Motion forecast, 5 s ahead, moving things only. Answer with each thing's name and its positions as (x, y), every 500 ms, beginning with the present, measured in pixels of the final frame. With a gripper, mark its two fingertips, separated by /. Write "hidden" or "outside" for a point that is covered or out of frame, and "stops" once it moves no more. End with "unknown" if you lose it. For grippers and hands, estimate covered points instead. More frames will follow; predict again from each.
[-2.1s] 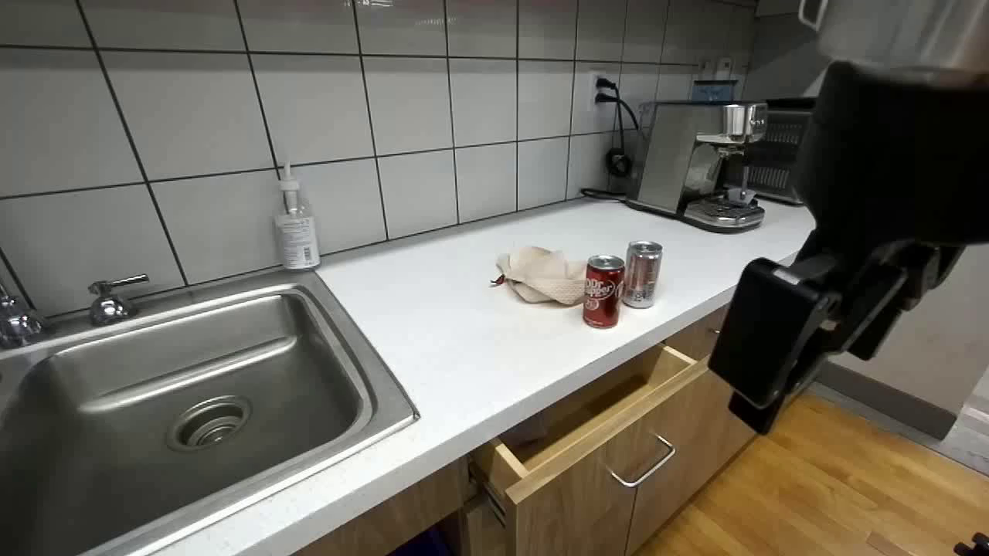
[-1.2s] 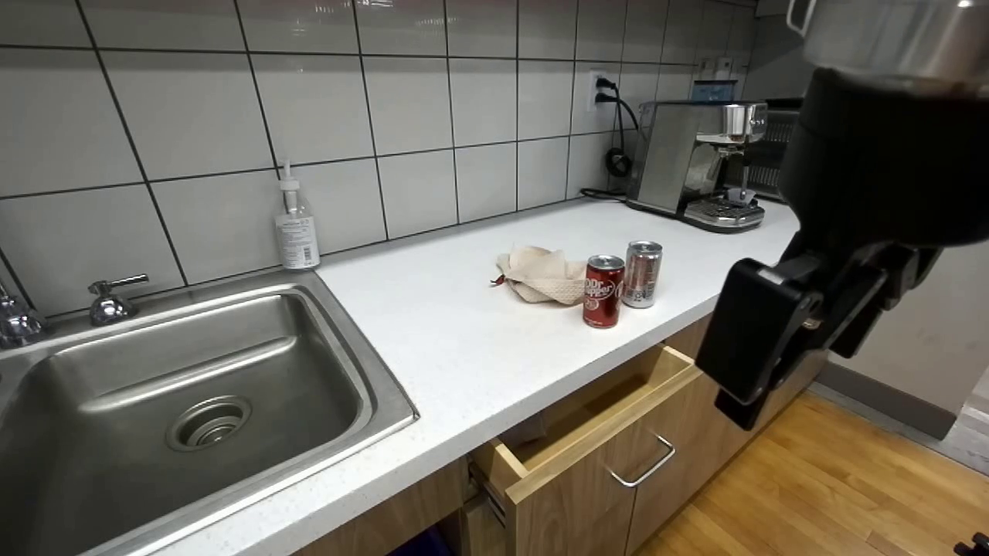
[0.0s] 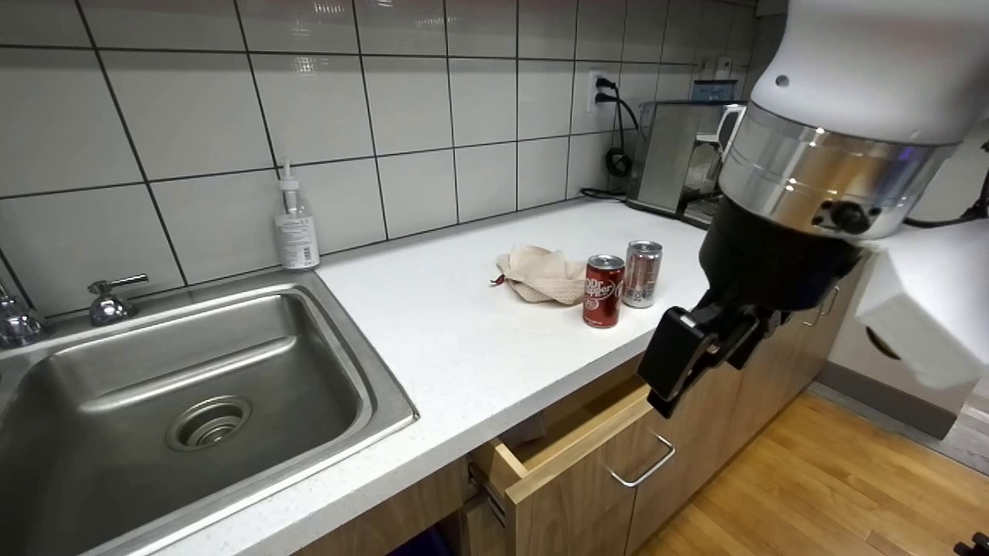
gripper: (722, 359)/(661, 406) (701, 368)/(650, 409) (668, 369)/(625, 406) (637, 368)/(597, 402) (623, 372)/(584, 406) (624, 373)/(585, 407) (628, 385)/(590, 420) (627, 392)/(589, 427) (620, 395)/(582, 429) (613, 399)/(575, 431) (614, 402)/(575, 433)

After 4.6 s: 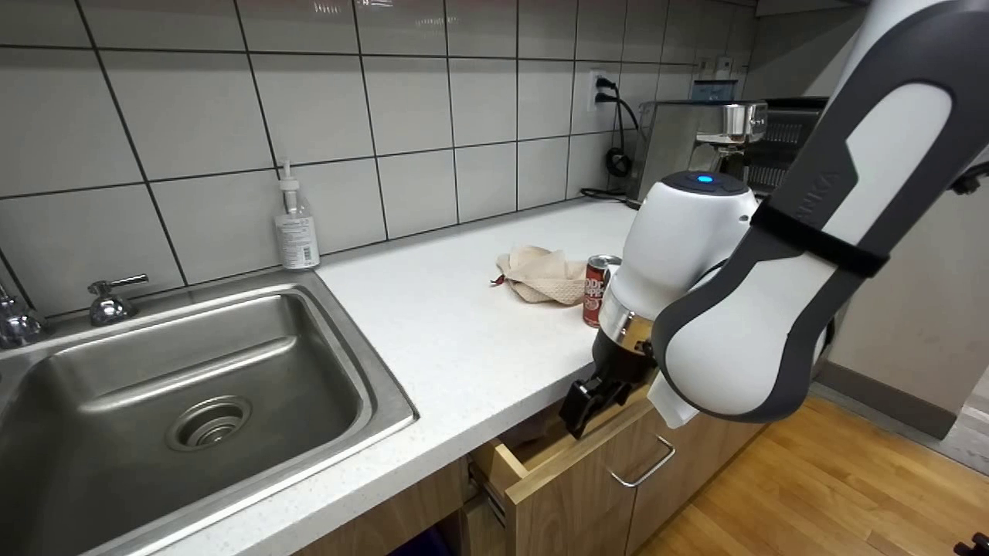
wooden drawer with metal handle: (595, 440) (595, 440) (596, 441) (602, 445) (615, 452) (630, 461) (638, 464) (645, 468) stops
gripper: (613, 400)/(575, 432) (614, 402)/(575, 433) (617, 406)/(576, 436) (629, 414)/(588, 446) (650, 429)/(609, 464) (679, 451)/(636, 489) (702, 470)/(659, 510) (710, 474)/(665, 515) (702, 447)/(657, 483) (700, 398)/(653, 426) (690, 352)/(644, 374)

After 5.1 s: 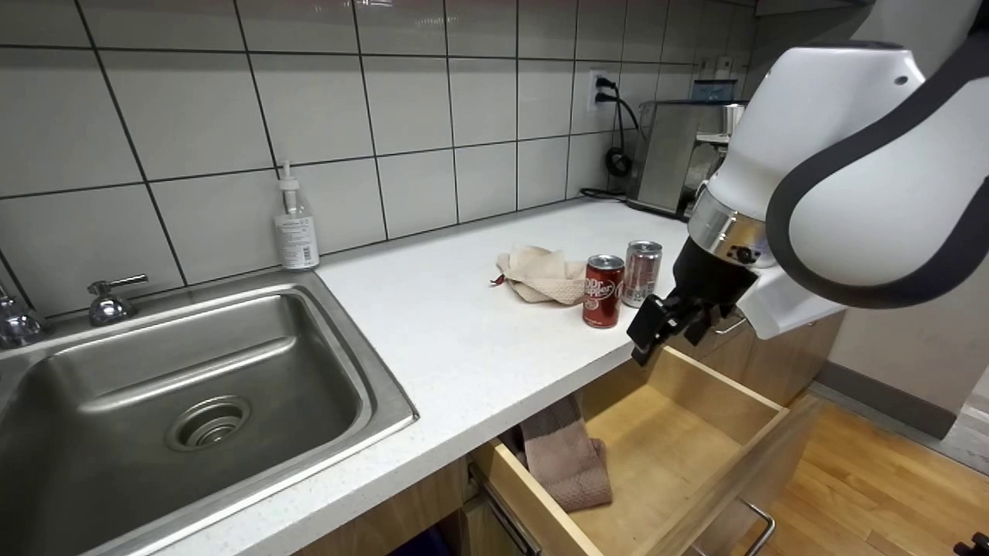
gripper: (687, 339)/(641, 360) (670, 298)/(624, 316) (662, 286)/(616, 305) (662, 287)/(617, 305) (653, 280)/(607, 297) (656, 267)/(609, 282) (661, 262)/(612, 273) (649, 263)/(600, 272) (638, 268)/(589, 276) (634, 272)/(587, 280) (627, 276)/(587, 283)

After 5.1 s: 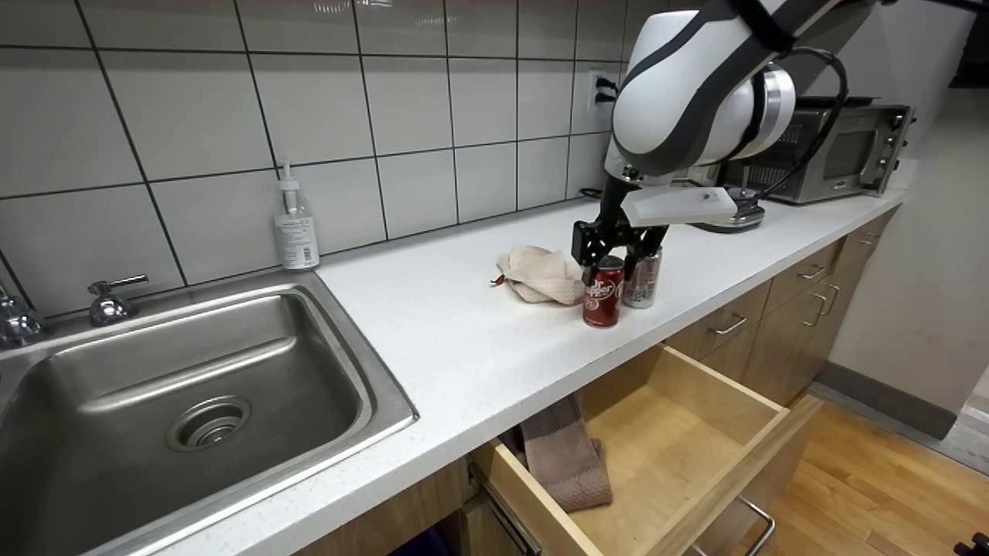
red Dr Pepper can: (603, 292) (602, 292) (600, 285) (608, 281) (626, 289) (643, 313) (651, 344) (652, 362) (652, 383) (658, 409) (661, 438)
gripper: (624, 277)/(589, 283) (620, 278)/(589, 284) (616, 273)/(585, 279) (625, 264)/(594, 270) (643, 273)/(612, 280) (659, 295)/(629, 306) (664, 323)/(637, 339) (665, 339)/(640, 357) (664, 358)/(641, 379) (668, 383)/(646, 406) (672, 410)/(652, 437)

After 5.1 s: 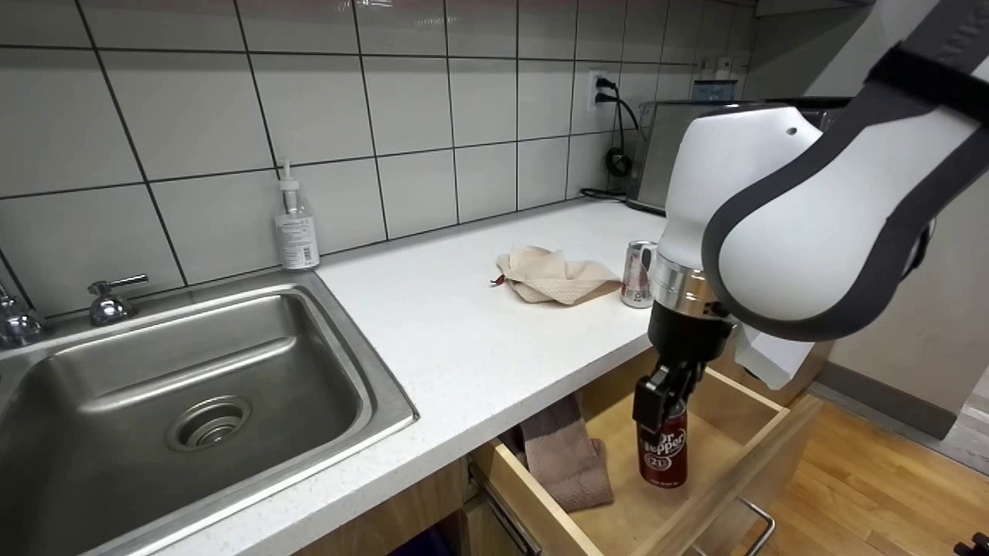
red Dr Pepper can: (661, 442) (649, 456) (644, 469) (643, 477) stops
gripper: (670, 412)/(651, 440) (658, 427)/(638, 455) (651, 439)/(632, 468) (651, 446)/(633, 476) (652, 445)/(633, 479) (648, 427)/(622, 473) (640, 397)/(612, 438) (643, 366)/(607, 398) (647, 347)/(610, 376) stops

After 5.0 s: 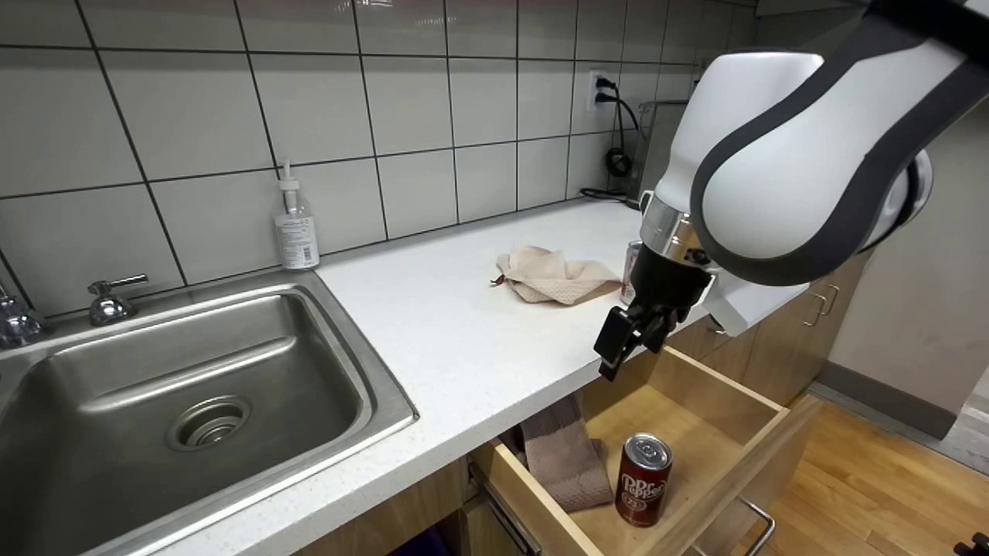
gripper: (647, 348)/(609, 376) (651, 332)/(601, 345) (668, 302)/(612, 303) (678, 278)/(620, 275) (688, 261)/(630, 256) (698, 248)/(639, 242) (703, 241)/(646, 235) (700, 241)/(643, 236) (688, 244)/(633, 239) (678, 252)/(626, 249) (673, 258)/(621, 255)

